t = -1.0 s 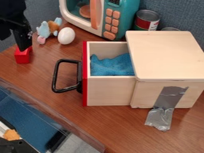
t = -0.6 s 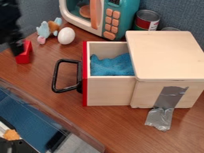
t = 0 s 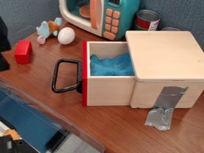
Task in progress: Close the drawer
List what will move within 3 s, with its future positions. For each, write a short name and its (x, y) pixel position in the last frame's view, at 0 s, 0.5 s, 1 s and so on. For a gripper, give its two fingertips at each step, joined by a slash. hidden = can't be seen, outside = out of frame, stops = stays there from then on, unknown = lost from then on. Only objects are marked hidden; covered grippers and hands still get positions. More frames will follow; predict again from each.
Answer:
red-fronted wooden drawer: (113, 73) (113, 73) (113, 73) (116, 73) (129, 73) (143, 73) (157, 73)
robot gripper: (5, 70)/(2, 65) (23, 81)/(21, 76) (38, 83)/(38, 78) (49, 84)/(49, 79) (63, 84)/(63, 79) (78, 84)/(78, 79) (94, 83)/(94, 79)

